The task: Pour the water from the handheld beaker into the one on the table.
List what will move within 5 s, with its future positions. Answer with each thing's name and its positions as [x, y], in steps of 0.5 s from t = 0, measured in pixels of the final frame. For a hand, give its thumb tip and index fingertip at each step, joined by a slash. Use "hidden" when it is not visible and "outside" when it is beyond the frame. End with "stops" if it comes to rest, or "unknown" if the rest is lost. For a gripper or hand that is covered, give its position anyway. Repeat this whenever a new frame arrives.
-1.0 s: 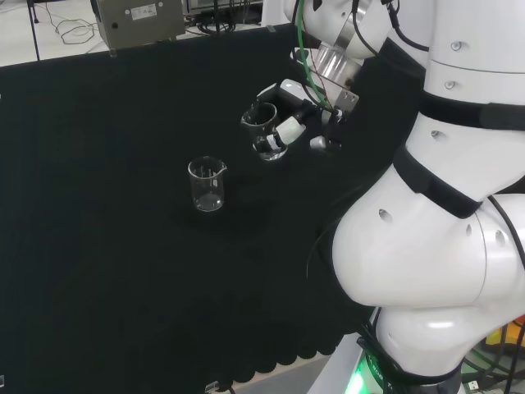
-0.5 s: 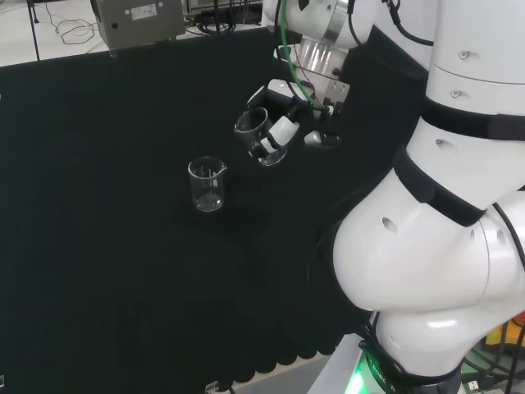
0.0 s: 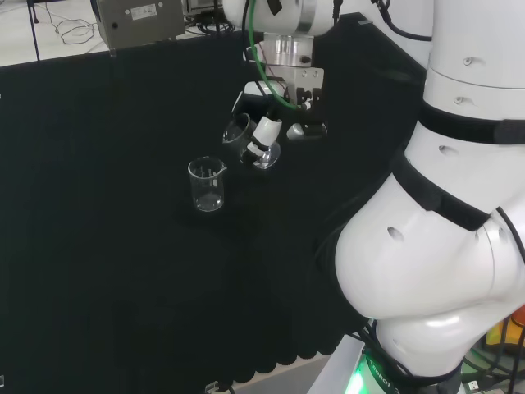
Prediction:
clear glass beaker: [251, 142] [244, 149] [242, 151] [241, 149] [243, 148] [243, 148] [238, 147] [233, 146] stops
white and black robot hand: [245, 160]/[234, 122] [242, 167]/[223, 133] [240, 170]/[220, 136] [240, 168]/[219, 136] [241, 167]/[220, 135] [241, 167]/[220, 136] [237, 166]/[215, 136] [232, 165]/[210, 137] [230, 166]/[208, 138] stops

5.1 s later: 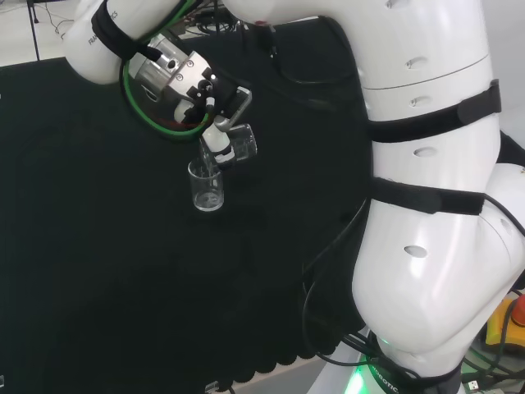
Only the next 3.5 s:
clear glass beaker: [229, 148] [228, 149] [228, 149] [228, 148] [229, 146] [231, 140] [233, 135] [235, 130]
white and black robot hand: [227, 166]/[205, 140] [226, 167]/[204, 142] [226, 167]/[204, 142] [226, 166]/[204, 142] [227, 165]/[206, 139] [230, 159]/[208, 130] [232, 153]/[210, 121] [234, 148]/[212, 113]

